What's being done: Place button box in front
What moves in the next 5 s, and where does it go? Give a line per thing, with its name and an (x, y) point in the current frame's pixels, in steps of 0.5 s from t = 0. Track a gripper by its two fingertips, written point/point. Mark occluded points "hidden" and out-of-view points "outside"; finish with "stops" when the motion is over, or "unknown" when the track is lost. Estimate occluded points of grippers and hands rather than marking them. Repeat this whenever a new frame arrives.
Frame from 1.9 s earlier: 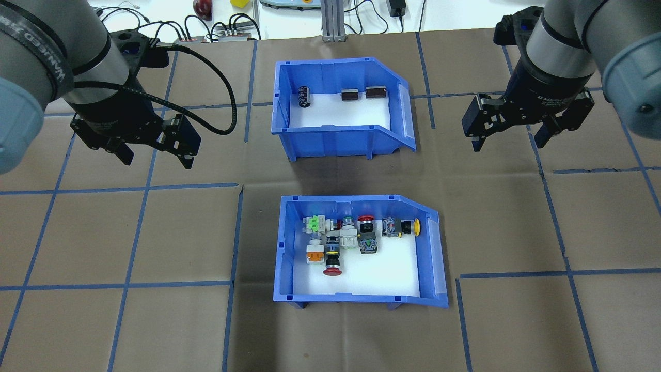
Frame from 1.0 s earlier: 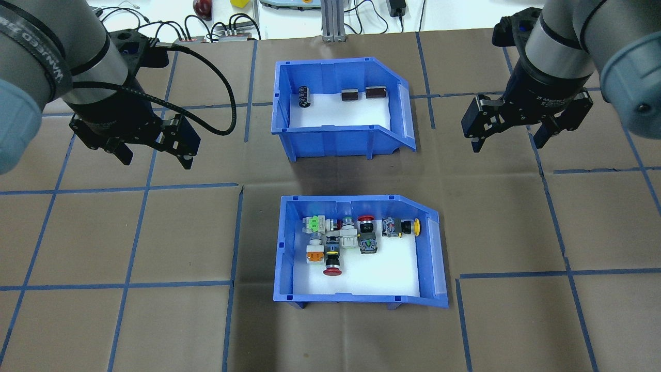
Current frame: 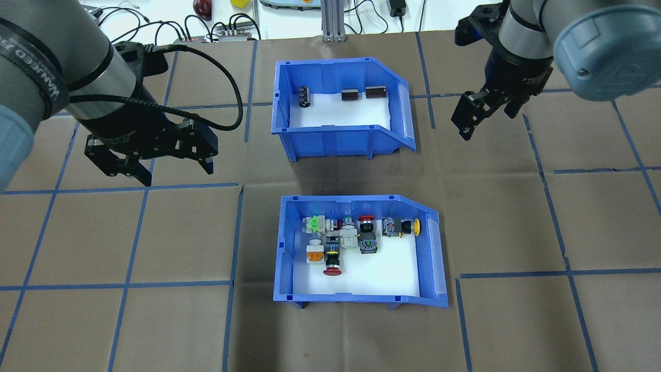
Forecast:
blue bin with push buttons: (359, 251) (359, 251) (359, 251) (359, 251) (359, 251) (359, 251) (359, 251) (359, 251) (364, 263) (366, 271) (357, 249)
blue bin with dark capacitors: (342, 109) (342, 109) (342, 109) (342, 109) (342, 109) (342, 109) (342, 109) (342, 109) (353, 95) (417, 72) (468, 64)
robot's left gripper: (153, 182)/(210, 170) (182, 233)/(239, 198) (253, 295)/(288, 242) (317, 325)/(326, 269) (342, 328)/(343, 274) (345, 332)/(347, 280) (348, 327)/(349, 279) (357, 310)/(357, 305) (383, 325)/(383, 325) (380, 323)/(380, 323) (365, 283)/(365, 283)
robot's right gripper: (464, 135)/(505, 113) (434, 114)/(453, 81) (384, 107)/(389, 73) (331, 130)/(332, 96) (324, 142)/(325, 108) (326, 153)/(326, 121) (328, 145)/(328, 137) (328, 139)/(329, 136) (349, 118)/(349, 115) (411, 95)/(411, 92) (480, 86)/(479, 83)

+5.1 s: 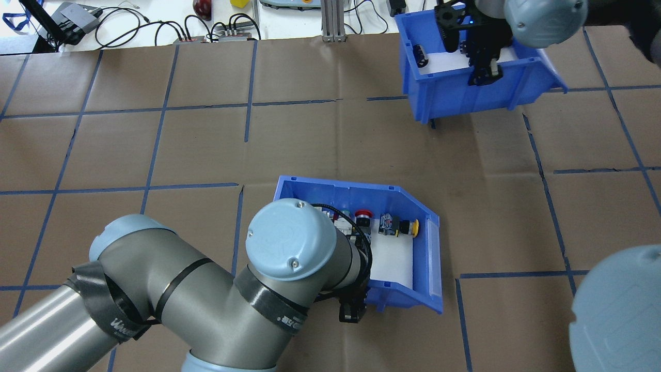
blue bin with push buttons: (355, 244) (342, 172) (343, 110) (347, 89) (342, 91) stops
blue bin with dark capacitors: (478, 63) (532, 94) (559, 126) (557, 142) (552, 146) (547, 150) (532, 169) (504, 194) (469, 211) (434, 226) (405, 239)
robot's left gripper: (361, 271)/(361, 271) (342, 193)/(342, 193) (357, 128)/(357, 128) (358, 118)/(358, 100) (336, 115)/(336, 81) (305, 112)/(313, 72) (220, 128)/(265, 100) (150, 149)/(215, 144) (125, 162)/(193, 167) (133, 176)/(199, 181) (139, 184)/(201, 188)
robot's right gripper: (495, 88)/(494, 85) (553, 125)/(552, 122) (569, 166)/(568, 162) (560, 182)/(559, 177) (553, 185)/(552, 181) (547, 191)/(546, 187) (532, 213)/(531, 209) (502, 240)/(501, 235) (456, 259)/(456, 253) (421, 278)/(421, 273) (386, 293)/(386, 287)

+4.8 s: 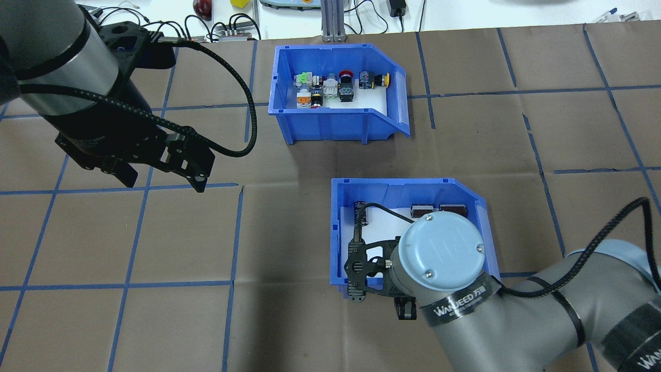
blue bin with dark capacitors: (412, 236) (393, 245) (381, 249) (377, 251) (376, 247) (377, 251) stops
robot's left gripper: (136, 182)/(200, 187) (143, 182)/(203, 185) (147, 183)/(205, 186) (146, 184)/(204, 187) (145, 185)/(203, 188) (145, 188)/(204, 191) (146, 191)/(204, 194) (146, 192)/(204, 195) (151, 202)/(208, 205) stops
robot's right gripper: (397, 288)/(397, 282) (376, 300)/(375, 294) (367, 307)/(366, 291) (364, 319)/(361, 270) (371, 290)/(371, 240) (414, 270)/(421, 218) (471, 231)/(494, 182) (487, 183)/(534, 156) (483, 128)/(540, 121) (474, 122)/(530, 123) (474, 122)/(530, 124)

